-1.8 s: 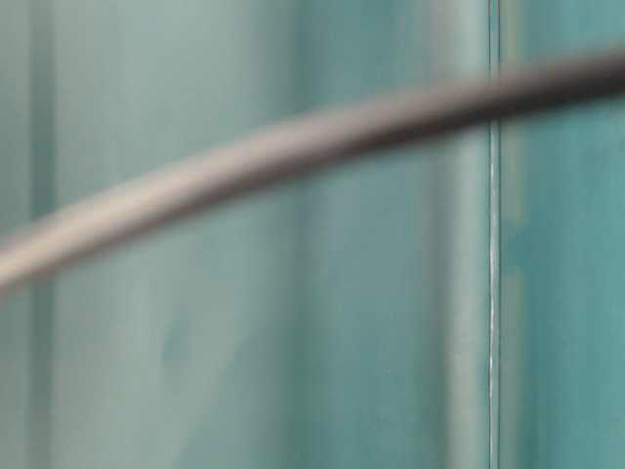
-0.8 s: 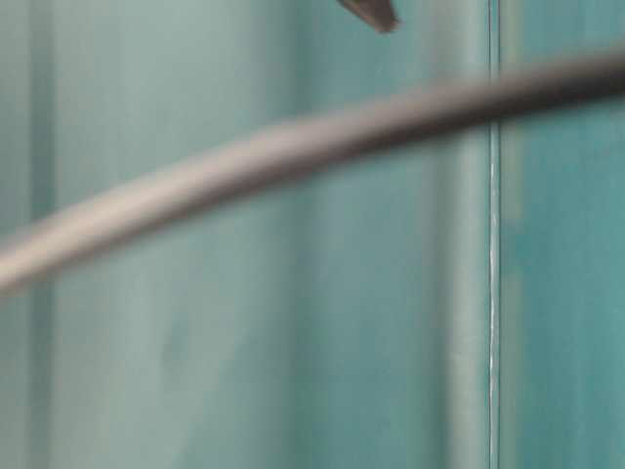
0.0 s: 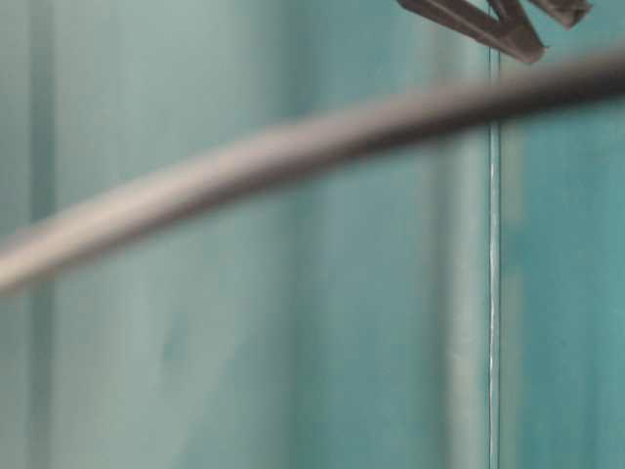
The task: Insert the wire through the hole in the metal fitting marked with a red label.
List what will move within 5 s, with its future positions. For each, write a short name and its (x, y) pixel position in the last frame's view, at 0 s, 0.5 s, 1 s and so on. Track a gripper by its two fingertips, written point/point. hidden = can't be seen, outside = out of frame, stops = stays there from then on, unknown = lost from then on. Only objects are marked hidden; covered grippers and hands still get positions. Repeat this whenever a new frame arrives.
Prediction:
thin white wire: hidden hidden hidden hidden hidden hidden hidden hidden hidden (597, 132) (542, 122)
right gripper: (535, 59)/(579, 20) (569, 72)/(605, 33) (594, 80)/(614, 42) (620, 88)/(623, 51) (623, 91)/(623, 55) (623, 92)/(623, 58) (623, 81)/(623, 69) (623, 78)/(623, 72) (623, 78)/(623, 72) (592, 75)/(598, 68) (531, 69)/(541, 60)
left gripper: outside outside outside outside outside outside outside outside outside (418, 461)/(420, 467) (394, 442)/(396, 467)

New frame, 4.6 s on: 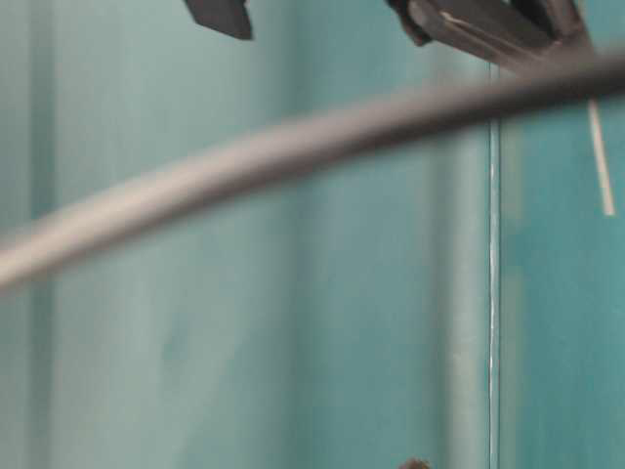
thin white wire: (597, 132) (529, 119) (538, 99) hidden hidden hidden hidden hidden hidden hidden hidden
right gripper: (584, 74)/(592, 67) (519, 67)/(529, 59) (523, 36)/(535, 26) outside outside outside outside outside outside outside outside
left gripper: (418, 461)/(420, 467) (389, 437)/(390, 467) outside outside outside outside outside outside outside outside outside

